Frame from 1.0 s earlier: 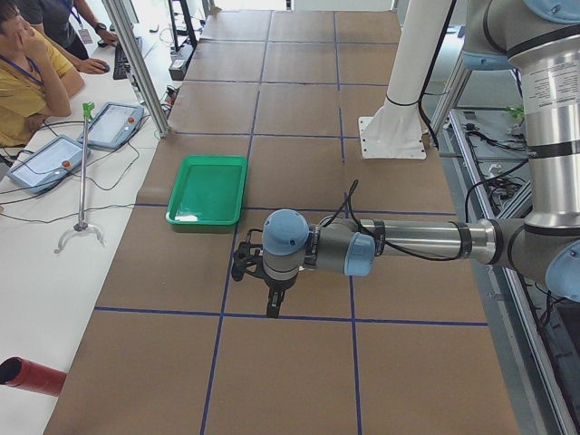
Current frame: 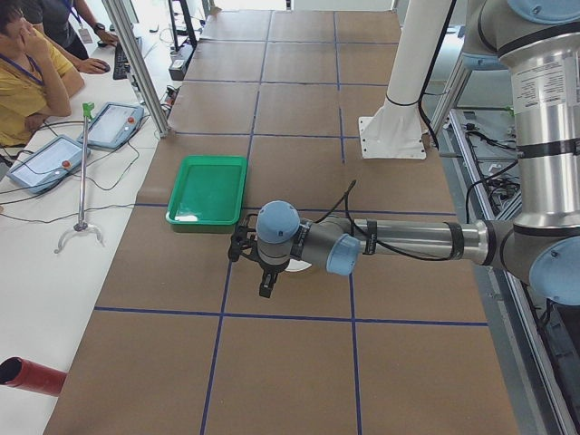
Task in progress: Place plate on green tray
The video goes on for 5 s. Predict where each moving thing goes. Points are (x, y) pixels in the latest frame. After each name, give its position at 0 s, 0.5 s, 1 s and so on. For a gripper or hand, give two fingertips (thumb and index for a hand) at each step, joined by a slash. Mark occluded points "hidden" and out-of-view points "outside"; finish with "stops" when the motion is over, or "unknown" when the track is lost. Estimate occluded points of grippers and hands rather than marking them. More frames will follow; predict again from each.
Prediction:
white plate with yellow utensil: (294, 247) (294, 247) (294, 247) (294, 247) (286, 230) (276, 205) (246, 192) (214, 184) stops
black robot gripper: (264, 297)/(266, 292) (274, 301)/(276, 295) (278, 292)/(280, 286) (280, 283)/(282, 276) (271, 261)/(273, 256) (257, 233)/(258, 229) (227, 216)/(228, 212) (196, 204)/(198, 200) (201, 207)/(200, 203) (205, 210)/(203, 205) (233, 248)/(232, 243)
hand of person in yellow on the left: (20, 40)/(23, 22) (20, 40)/(23, 21) (20, 40)/(23, 21) (20, 40)/(23, 21) (20, 40)/(23, 21) (20, 40)/(23, 21) (20, 39)/(22, 20) (19, 39)/(21, 21) (14, 43)/(12, 29) (10, 46)/(4, 36) (11, 46)/(6, 37)
hand of person in dark shirt on the left: (100, 61)/(110, 67) (100, 61)/(110, 67) (100, 61)/(110, 67) (100, 61)/(110, 67) (99, 61)/(109, 67) (99, 61)/(109, 67) (97, 60)/(106, 67) (95, 60)/(102, 66) (92, 63)/(92, 69) (88, 66)/(83, 72) (88, 66)/(82, 73)
hand of person in dark shirt on the right: (111, 43)/(118, 43) (111, 43)/(118, 43) (111, 43)/(118, 43) (111, 43)/(118, 43) (105, 40)/(114, 39) (96, 36)/(107, 32) outside outside outside outside outside

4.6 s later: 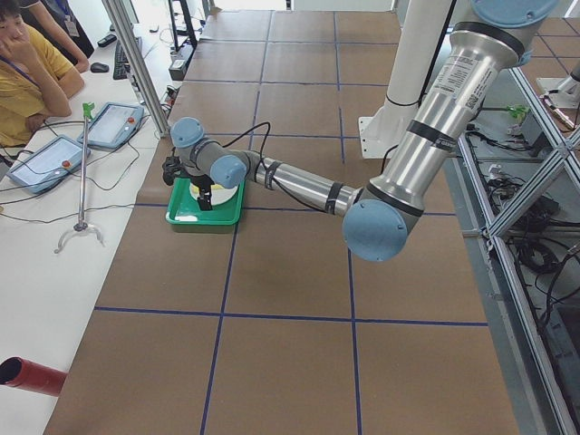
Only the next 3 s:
black robot gripper: (206, 210)/(203, 206) (236, 252)/(235, 247) (267, 294)/(267, 288) (291, 325)/(292, 320) (294, 324)/(295, 318) (290, 324)/(292, 318) (286, 324)/(288, 318)
hand of person in yellow on the left: (9, 46)/(3, 37) (12, 46)/(7, 37) (14, 46)/(11, 36) (17, 45)/(15, 35) (19, 46)/(20, 35) stops

